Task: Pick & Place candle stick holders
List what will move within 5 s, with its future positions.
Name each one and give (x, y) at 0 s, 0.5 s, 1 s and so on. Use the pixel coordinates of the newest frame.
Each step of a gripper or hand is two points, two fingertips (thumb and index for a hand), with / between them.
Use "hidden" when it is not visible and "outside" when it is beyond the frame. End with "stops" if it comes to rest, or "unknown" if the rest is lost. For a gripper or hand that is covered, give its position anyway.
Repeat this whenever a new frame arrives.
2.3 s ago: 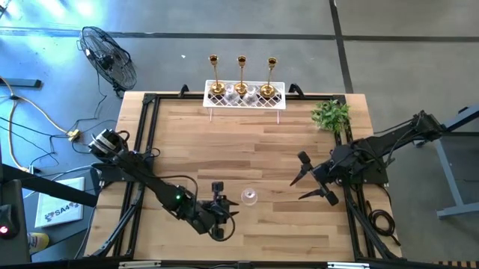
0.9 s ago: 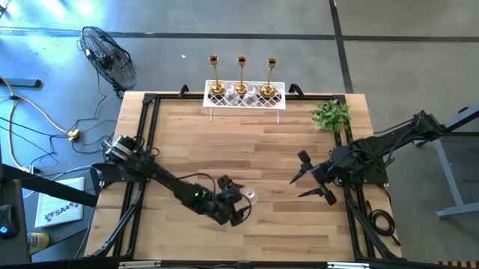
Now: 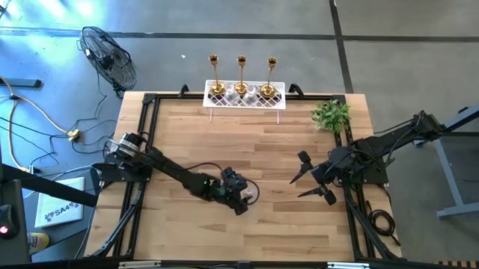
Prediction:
clear glass candle holder: (249, 197) (249, 196) (251, 193) (256, 188) (261, 186) (265, 185) (264, 185) (265, 184) stops
robot's left gripper: (245, 181)/(252, 197) (249, 185)/(251, 190) (251, 183)/(253, 188) (263, 183)/(265, 189) (266, 181)/(267, 187) (270, 180)/(271, 186) (270, 180)/(271, 186) (270, 180)/(272, 186) (273, 180)/(274, 186) stops
robot's right gripper: (298, 196)/(291, 184) (298, 196)/(291, 184) (294, 194)/(288, 182) (287, 186)/(284, 174) (287, 185)/(284, 173) (284, 184)/(281, 172) (285, 188)/(281, 172) (285, 189)/(280, 168) (283, 188)/(279, 167) (268, 193)/(264, 171) (260, 194)/(255, 173)

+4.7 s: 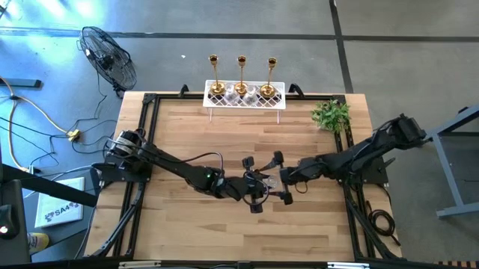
clear glass candle holder: (268, 182) (269, 183) (270, 184) (270, 184) (270, 185) (271, 185) (271, 185) (276, 178) (293, 150) (290, 111) (278, 102)
robot's left gripper: (274, 178)/(275, 184) (273, 178)/(274, 184) (273, 179)/(274, 185) (273, 180)/(274, 186) (273, 181)/(274, 188) (273, 176)/(276, 190) (271, 176)/(273, 191) (259, 175)/(263, 190) (244, 173)/(250, 187) (241, 173)/(246, 186) (237, 171)/(243, 184)
robot's right gripper: (262, 194)/(258, 172) (260, 194)/(256, 173) (260, 193)/(257, 174) (261, 195)/(257, 180) (261, 196)/(257, 181) (261, 196)/(258, 181) (262, 195)/(258, 181) (265, 192)/(261, 177) (280, 160)/(278, 143) (277, 120)/(276, 104) (265, 110)/(265, 97)

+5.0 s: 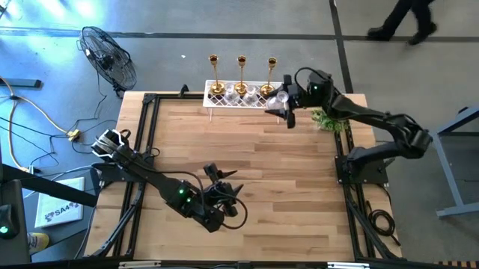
clear glass candle holder: (278, 102) (275, 94) stops
robot's right gripper: (265, 110)/(265, 97) (263, 101)/(264, 90) (260, 99)/(264, 88) (259, 96)/(266, 87) (262, 97)/(269, 89) (263, 99)/(270, 91) (259, 100)/(266, 91) (260, 100)/(268, 92) (259, 101)/(269, 91) (260, 100)/(270, 89) (262, 98)/(273, 86)

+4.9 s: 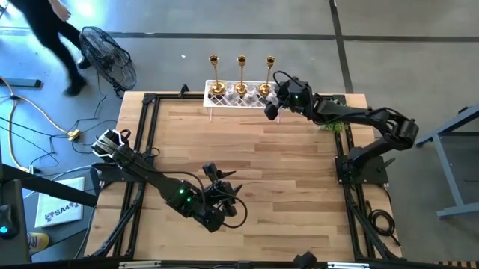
robot's left gripper: (236, 172)/(242, 184) (236, 171)/(242, 184) (236, 171)/(242, 184) (236, 171)/(242, 184) (236, 172)/(242, 184) (236, 172)/(242, 184) (236, 172)/(242, 184) (236, 172)/(242, 185) (230, 163)/(237, 176) (211, 148)/(212, 150) (190, 138)/(190, 138)
robot's right gripper: (261, 99)/(272, 86) (263, 98)/(274, 85) (264, 98)/(274, 84) (264, 100)/(272, 84) (266, 99)/(274, 83) (265, 99)/(273, 84) (262, 106)/(269, 90) (265, 120)/(274, 102) (275, 118)/(284, 104) (299, 99)/(300, 97) (330, 104)/(330, 104)

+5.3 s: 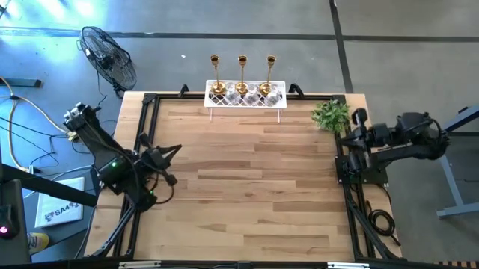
robot's left gripper: (183, 144)/(183, 145) (181, 158)/(181, 158) (191, 204)/(191, 204) (202, 193)/(202, 193) (195, 187)/(195, 187) (194, 184)/(194, 184) (185, 179)/(185, 179) (187, 167)/(187, 167) (185, 149)/(185, 149) stops
robot's right gripper: (334, 141)/(334, 141) (319, 152)/(319, 152) (306, 159)/(306, 159) (301, 160)/(301, 160) (298, 161)/(298, 161) (297, 156)/(297, 156) (298, 144)/(298, 144) stops

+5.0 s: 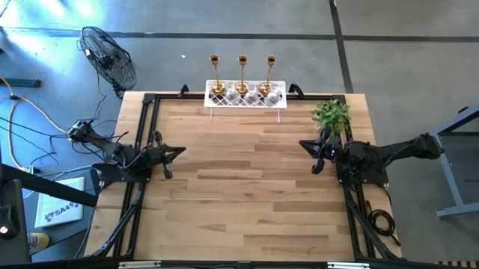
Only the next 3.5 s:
human hand: outside outside outside (0, 247)/(4, 237) (0, 229)/(7, 217) (0, 228)/(11, 215) stops

